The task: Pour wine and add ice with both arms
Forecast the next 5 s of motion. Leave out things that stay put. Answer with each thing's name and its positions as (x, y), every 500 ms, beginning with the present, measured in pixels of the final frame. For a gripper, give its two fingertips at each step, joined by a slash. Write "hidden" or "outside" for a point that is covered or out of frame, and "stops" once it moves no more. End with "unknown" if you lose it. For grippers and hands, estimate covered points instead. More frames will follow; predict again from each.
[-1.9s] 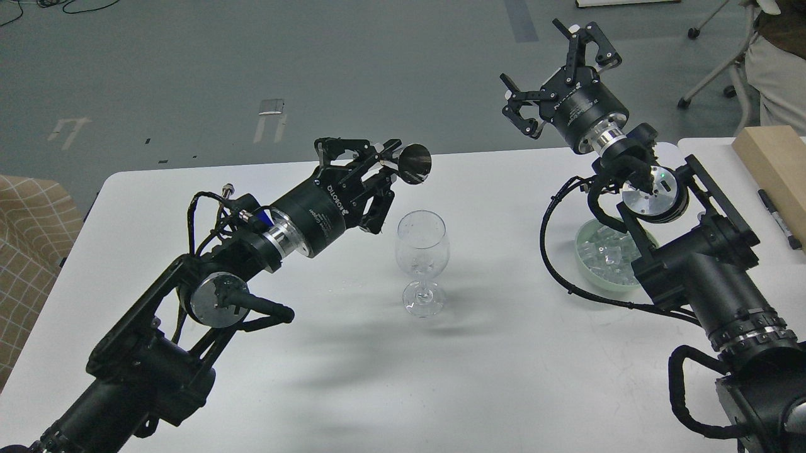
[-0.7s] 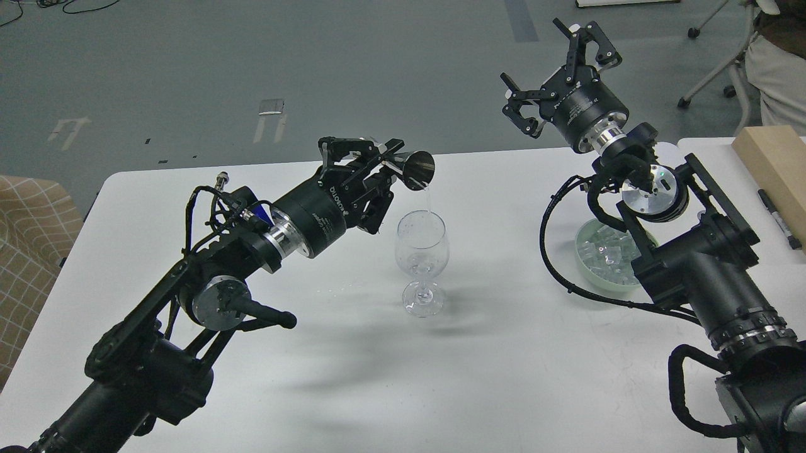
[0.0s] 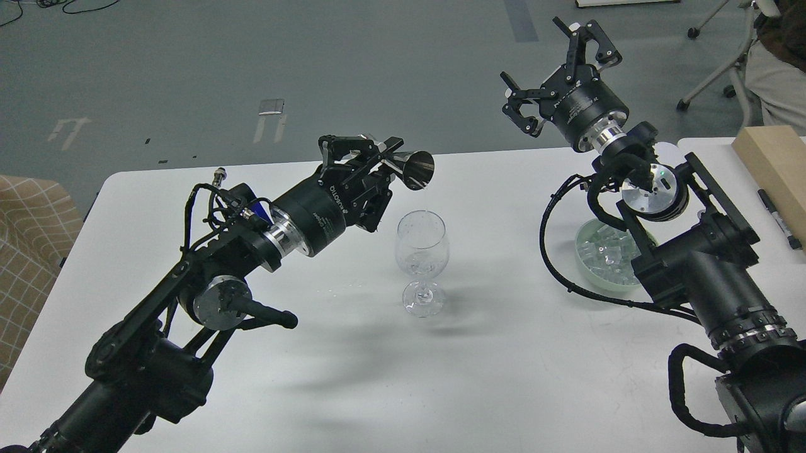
steel jigger: (395, 161) (395, 160) (396, 159) (395, 158) (393, 155) (393, 152) (393, 151) (394, 150) (392, 154) (374, 156) (327, 153)
robot's left gripper: (400, 140)/(405, 153) (400, 139)/(404, 152) (402, 137)/(405, 149) (400, 135)/(402, 147) (398, 131)/(400, 144) (399, 128)/(400, 140) (401, 126)/(402, 138) (402, 126)/(403, 138) (399, 130)/(400, 142) (385, 137)/(390, 149) (353, 143)/(361, 154)

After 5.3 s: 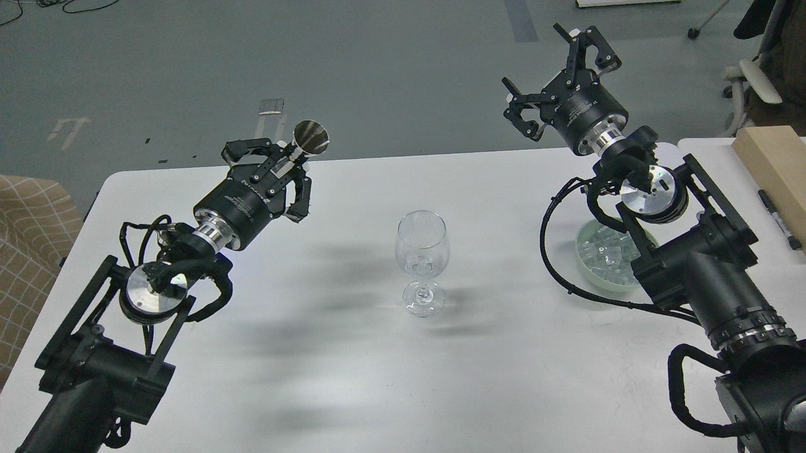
steel jigger: (298, 151) (232, 156) (188, 174) (179, 200) (177, 216) (180, 230) (183, 237) (185, 240) stops
robot's left gripper: (305, 139)/(315, 148) (225, 140)/(237, 146) (186, 178)/(198, 181) (180, 201)/(192, 203) (178, 214)/(189, 215) (179, 221)/(190, 222) (173, 220)/(195, 223) (171, 224)/(197, 227) (159, 219)/(212, 226) (127, 197)/(185, 207) (79, 137)/(149, 158)

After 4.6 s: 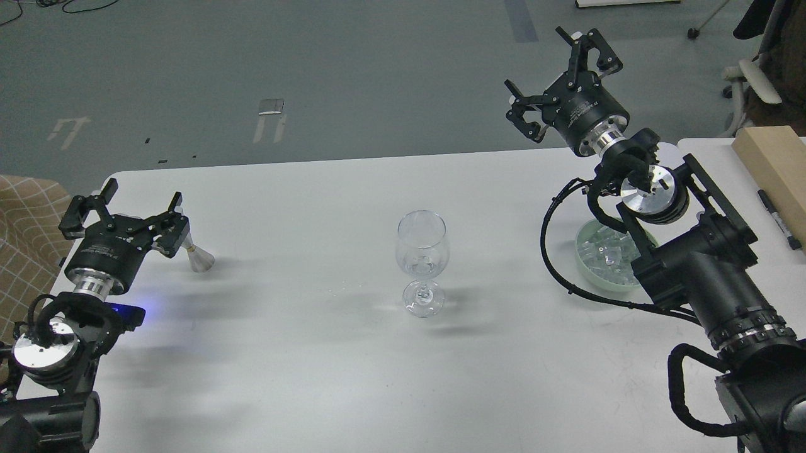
robot's left gripper: (115, 182)/(176, 194) (54, 100)/(131, 128) outside/(157, 39) (196, 27)/(253, 76) (209, 50)/(263, 94) stops
robot's right gripper: (559, 32)/(511, 80) (557, 24)/(509, 73) (551, 6)/(502, 58) (551, 4)/(502, 57) (552, 5)/(502, 57) (552, 5)/(502, 57) (529, 19)/(485, 73) (552, 33)/(543, 94) (597, 72)/(626, 112) (625, 133)/(667, 161) (617, 172)/(664, 189)

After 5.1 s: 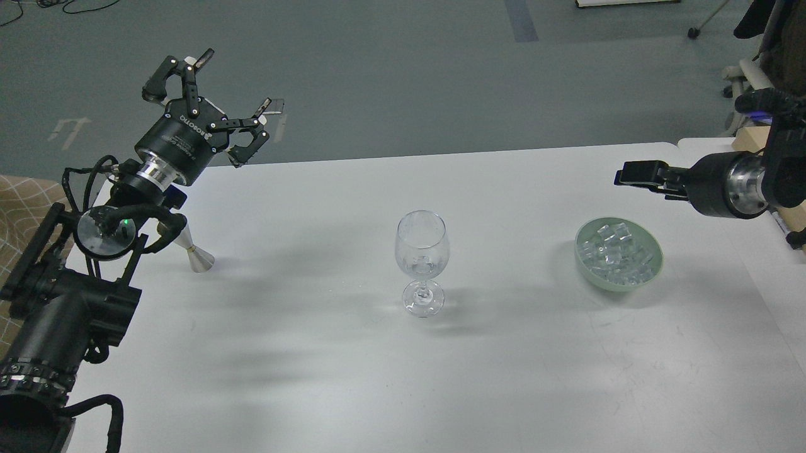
clear ice cube: (602, 250) (602, 250) (602, 250) (602, 250) (599, 250) (600, 237) (596, 211) (558, 143) (476, 113) (437, 136) (406, 165)
robot's right gripper: (619, 178)/(666, 192) (615, 205)/(659, 213) (602, 238)/(635, 241) (602, 240)/(633, 242) (594, 249)/(622, 251) (600, 255)/(615, 256) (598, 211)/(614, 211) (553, 138)/(570, 136) (467, 115)/(484, 110) (420, 139)/(436, 131) (397, 167)/(413, 158)

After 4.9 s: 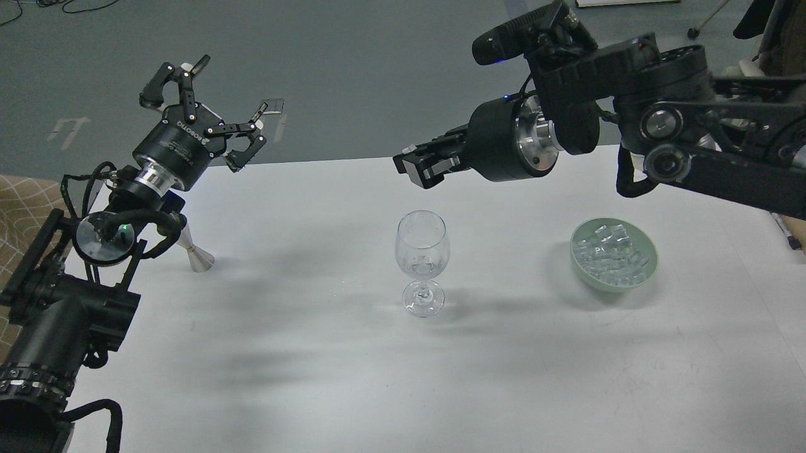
clear ice cube: (407, 162) (400, 184) (410, 193) (419, 207) (420, 234) (422, 266) stops
robot's right gripper: (398, 165)/(414, 155) (389, 188)/(404, 178) (400, 198)/(415, 188) (411, 209)/(426, 200) (406, 214)/(421, 204) (401, 212)/(416, 202) (388, 208)/(420, 188) (384, 151)/(425, 142) outside/(467, 45) outside outside

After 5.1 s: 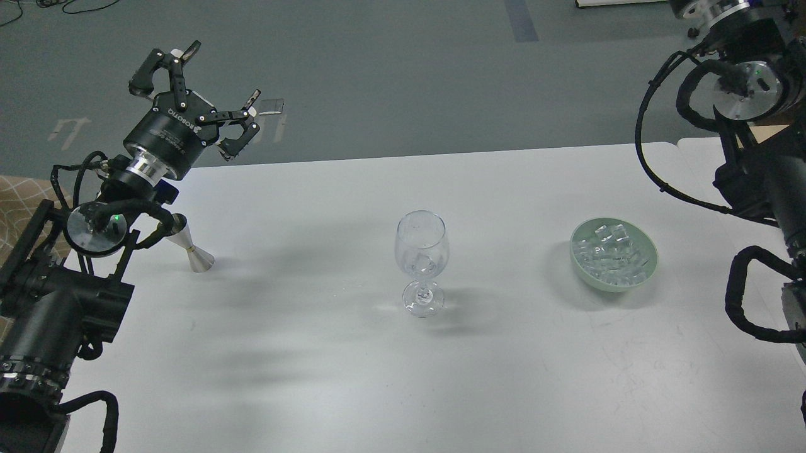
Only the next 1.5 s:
robot's left gripper: (199, 45)/(256, 89) (198, 42)/(255, 87) (202, 58)/(257, 100) (207, 72)/(260, 113)
robot's right gripper: outside outside outside/(542, 23) outside/(524, 44)

